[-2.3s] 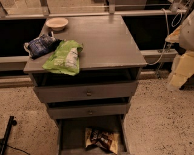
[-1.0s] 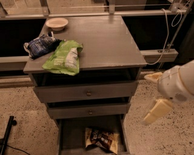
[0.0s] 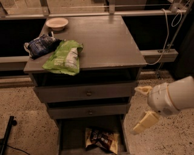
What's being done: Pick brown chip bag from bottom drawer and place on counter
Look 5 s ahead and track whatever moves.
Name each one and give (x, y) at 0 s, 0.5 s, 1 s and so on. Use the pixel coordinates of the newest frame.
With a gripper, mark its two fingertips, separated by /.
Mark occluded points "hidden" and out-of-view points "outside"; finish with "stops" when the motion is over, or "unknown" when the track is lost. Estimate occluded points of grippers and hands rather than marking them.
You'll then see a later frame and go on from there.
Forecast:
robot gripper: (135, 89)/(133, 133) (125, 101)/(125, 141) (116, 114)/(117, 149) (106, 120)/(109, 154) (102, 119)/(105, 154) (100, 118)/(104, 154) (99, 116)/(102, 149) (102, 119)/(103, 149) (106, 123)/(105, 152) (109, 126)/(106, 153) (108, 130)/(105, 151)

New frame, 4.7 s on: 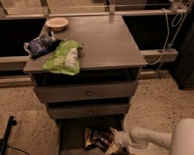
brown chip bag: (102, 140) (102, 140) (101, 141) (99, 141) (98, 136) (101, 134) (101, 132) (110, 121) (113, 109) (115, 94) (118, 70)
robot gripper: (110, 128)/(106, 154) (108, 132)/(105, 150) (105, 134)/(103, 145) (102, 135)/(102, 140) (103, 131)/(104, 134) (106, 128)/(107, 131) (109, 126)/(109, 129) (120, 111)/(121, 115) (122, 97)/(124, 101) (123, 81)/(125, 85) (125, 55)/(129, 59)

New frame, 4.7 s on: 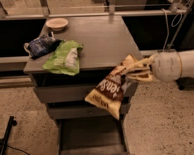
brown chip bag: (117, 86) (119, 63) (122, 40) (122, 29) (124, 35) (125, 42) (114, 45) (103, 48) (103, 48) (103, 48) (104, 50)
robot gripper: (124, 71)/(126, 76) (126, 46)/(130, 50) (129, 21)/(133, 24) (132, 11)/(134, 15) (134, 20)/(136, 24) (134, 34)/(134, 38) (122, 36)/(119, 51) (113, 32)/(108, 58) (112, 35)/(108, 58) (110, 37)/(108, 58) (111, 27)/(109, 58)

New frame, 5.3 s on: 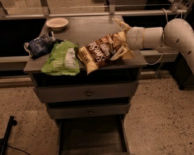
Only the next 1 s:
robot gripper: (113, 19)/(111, 59) (115, 15)/(111, 57) (117, 7)/(112, 49)

